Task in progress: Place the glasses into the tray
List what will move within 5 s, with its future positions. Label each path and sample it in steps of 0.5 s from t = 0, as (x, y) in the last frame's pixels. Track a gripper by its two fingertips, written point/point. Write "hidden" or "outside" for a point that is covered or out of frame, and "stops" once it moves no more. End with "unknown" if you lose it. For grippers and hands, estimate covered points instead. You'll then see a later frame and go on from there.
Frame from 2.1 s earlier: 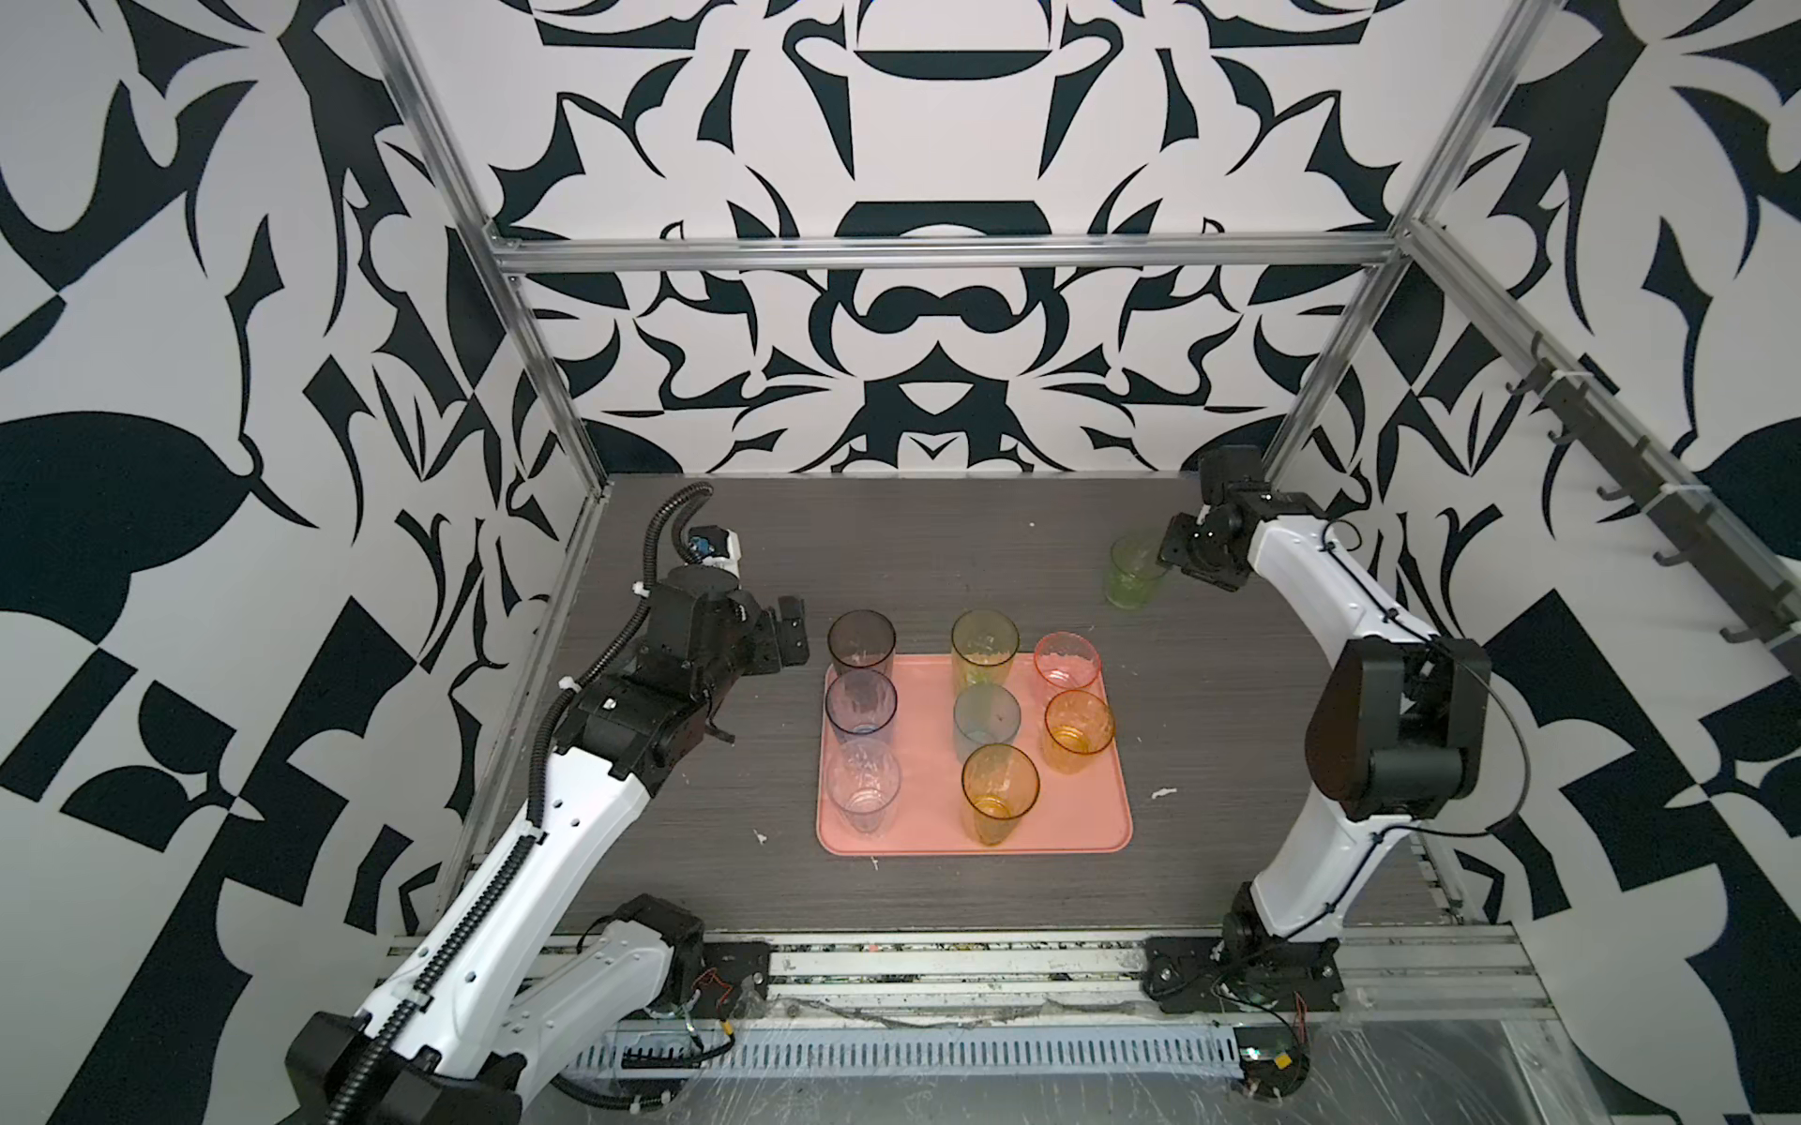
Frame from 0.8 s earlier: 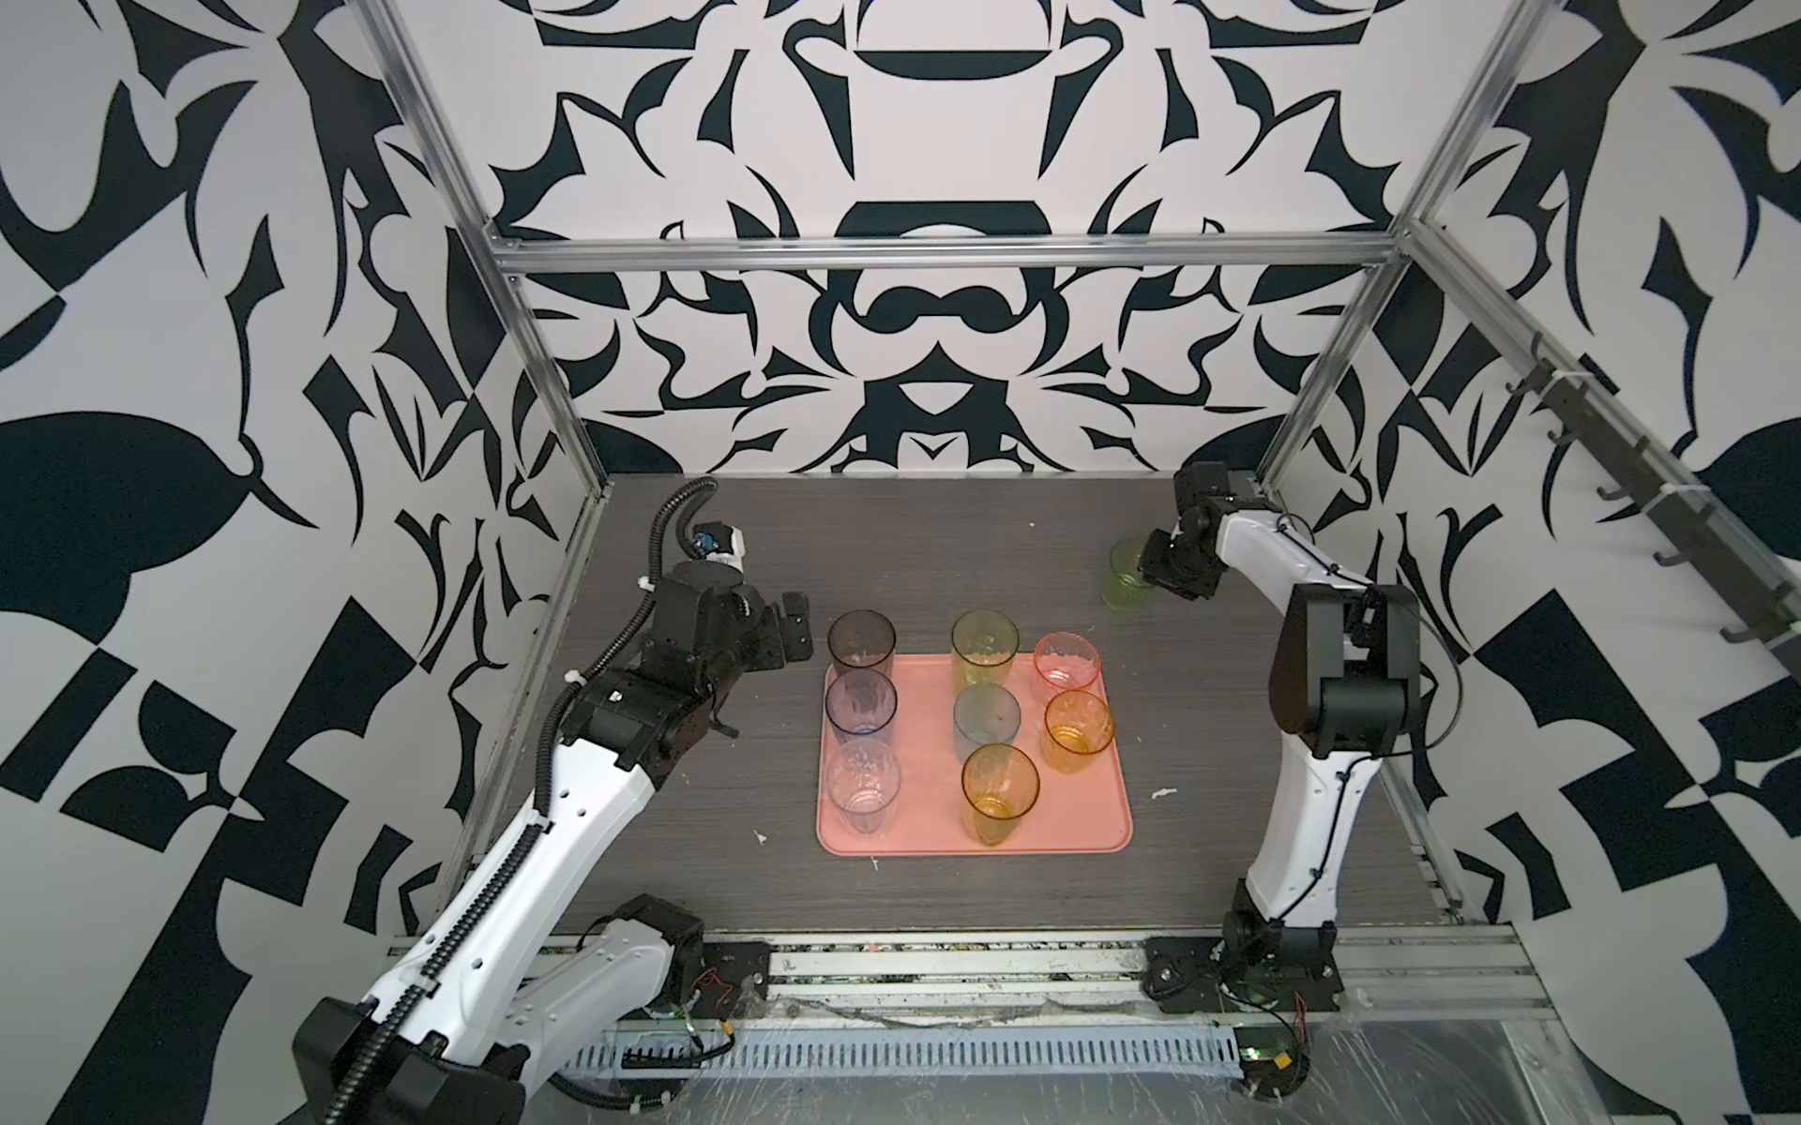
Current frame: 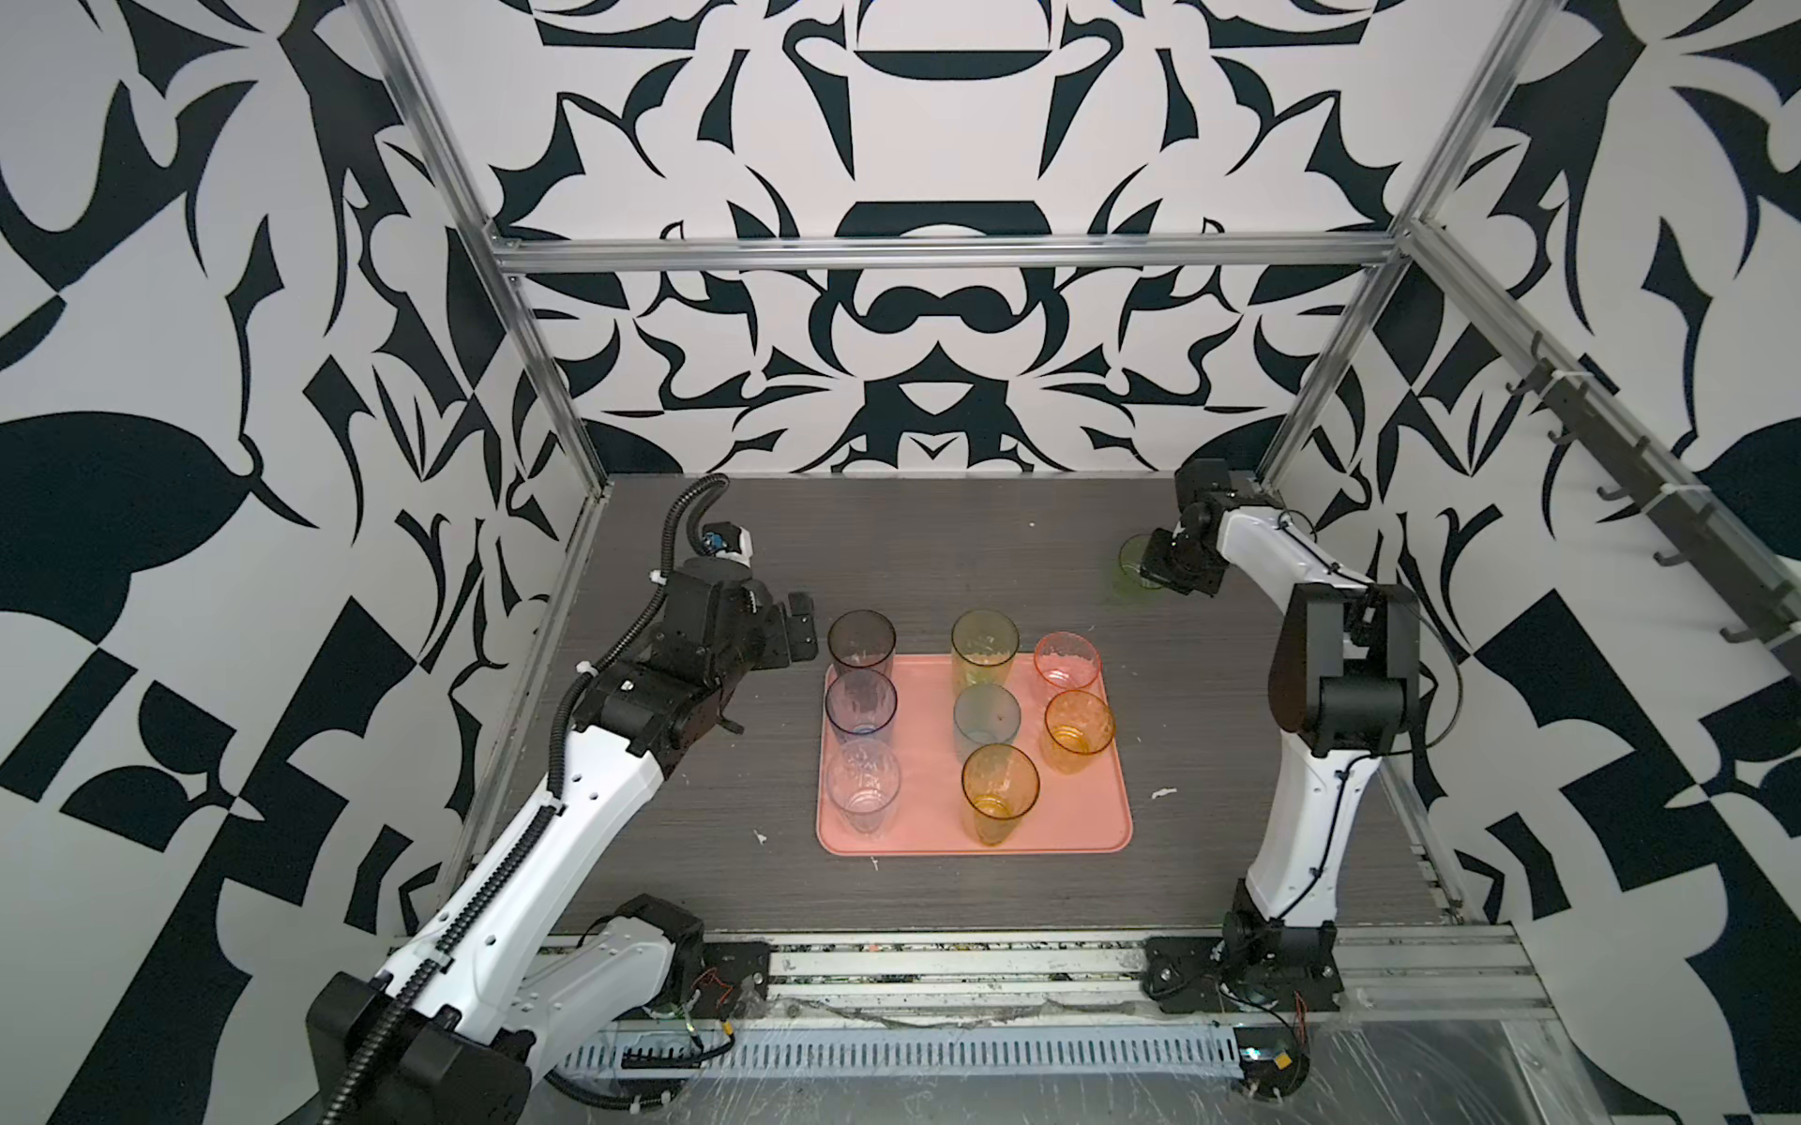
short green glass: (1137, 568) (1153, 552) (1169, 557) (1172, 607) (1165, 680) (1168, 750) (1142, 798) (1121, 809) (1101, 808) stops
robot's left gripper: (732, 611)/(811, 604) (738, 609)/(816, 603) (741, 612)/(817, 601) (729, 644)/(805, 626) (719, 663)/(795, 641) (719, 676)/(794, 652) stops
robot's right gripper: (1163, 581)/(1164, 582) (1182, 567)/(1183, 568) (1201, 569)/(1202, 569) (1208, 629)/(1210, 629) (1210, 690)/(1212, 690) (1205, 764)/(1206, 764) (1174, 814)/(1176, 815) (1149, 823)/(1151, 823) (1125, 819)/(1126, 819) (1122, 819)/(1123, 819) (1110, 818)/(1131, 818)

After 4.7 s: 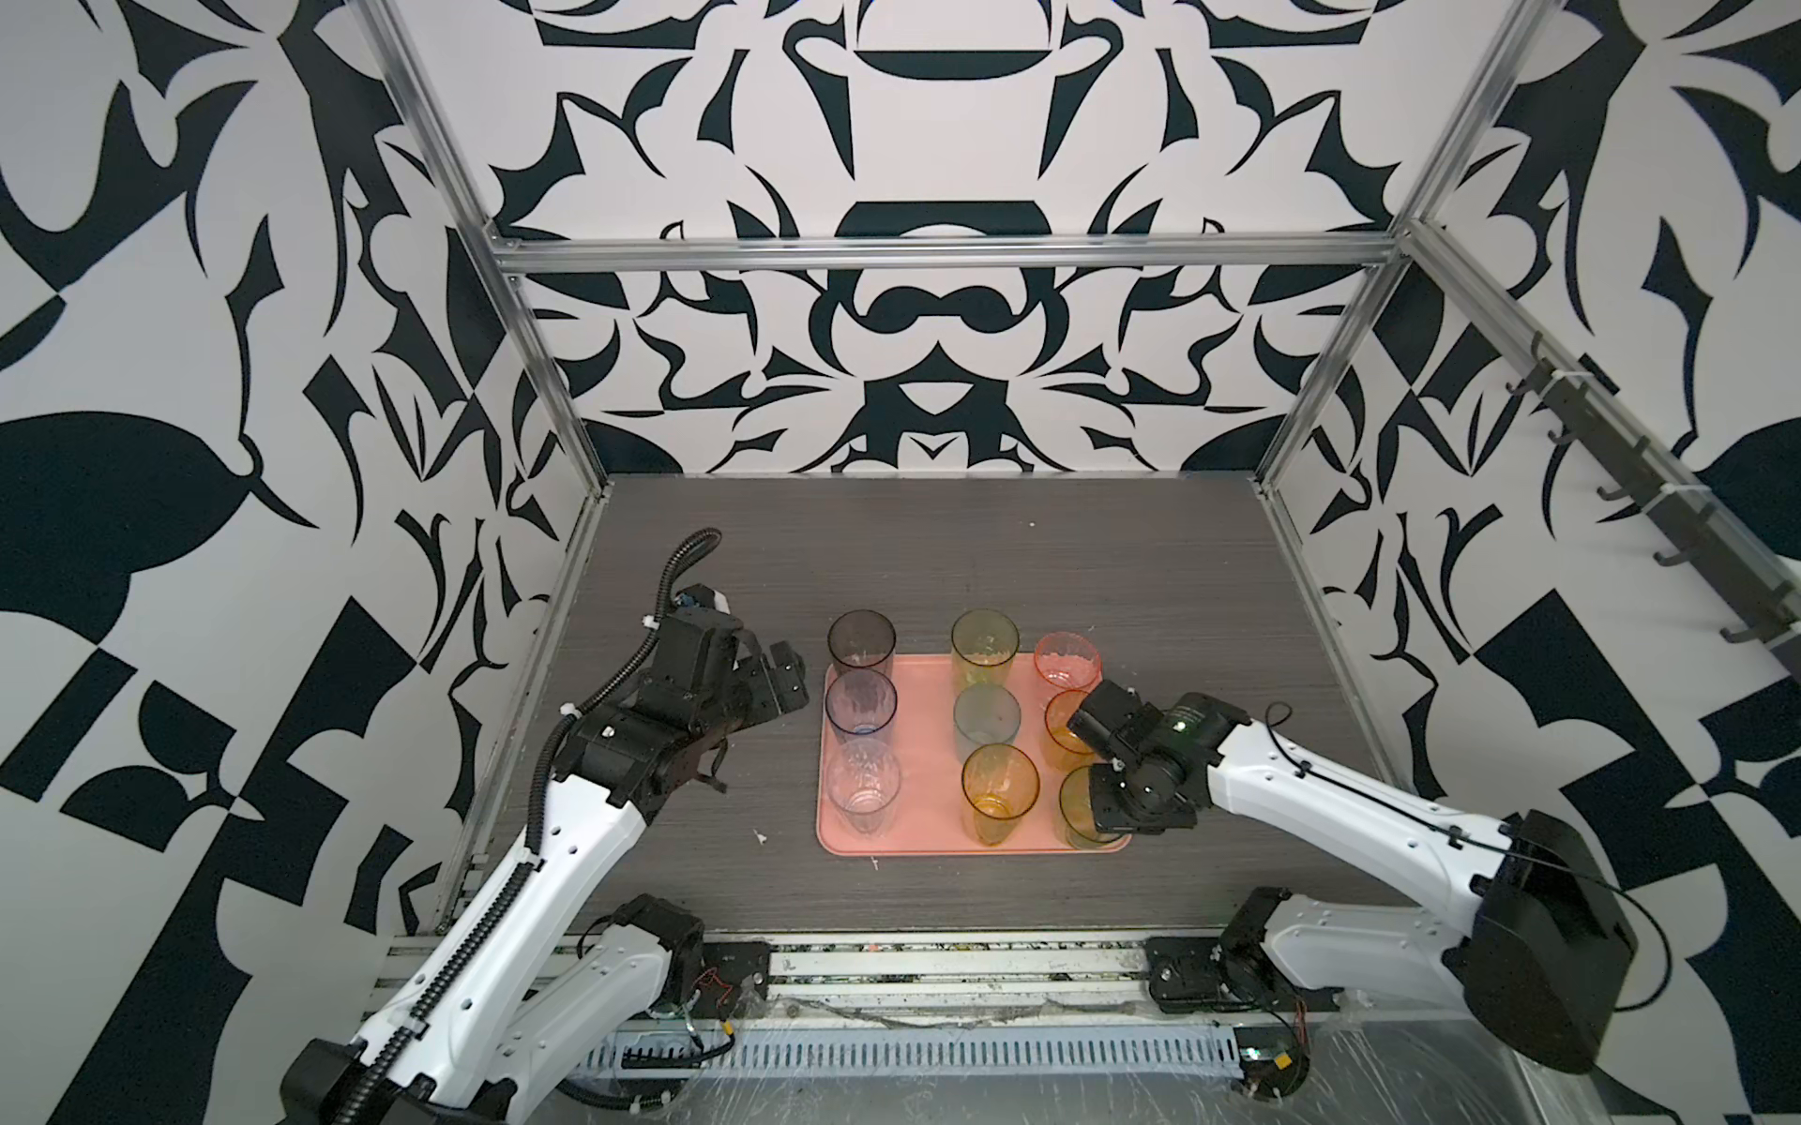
robot's left gripper: (727, 687)/(801, 663) (727, 687)/(800, 663) (699, 657)/(777, 632) (639, 613)/(725, 588) (600, 655)/(677, 629) (621, 658)/(692, 636) stops
robot's right gripper: (1122, 819)/(1123, 819) (1103, 811)/(1137, 810) (1101, 719)/(1154, 715) (1144, 629)/(1218, 633) (1171, 645)/(1247, 656) (1148, 655)/(1219, 661) (1136, 653)/(1205, 654) (1134, 652)/(1203, 653) (1133, 643)/(1203, 643) (1135, 659)/(1204, 660) (1136, 644)/(1205, 645)

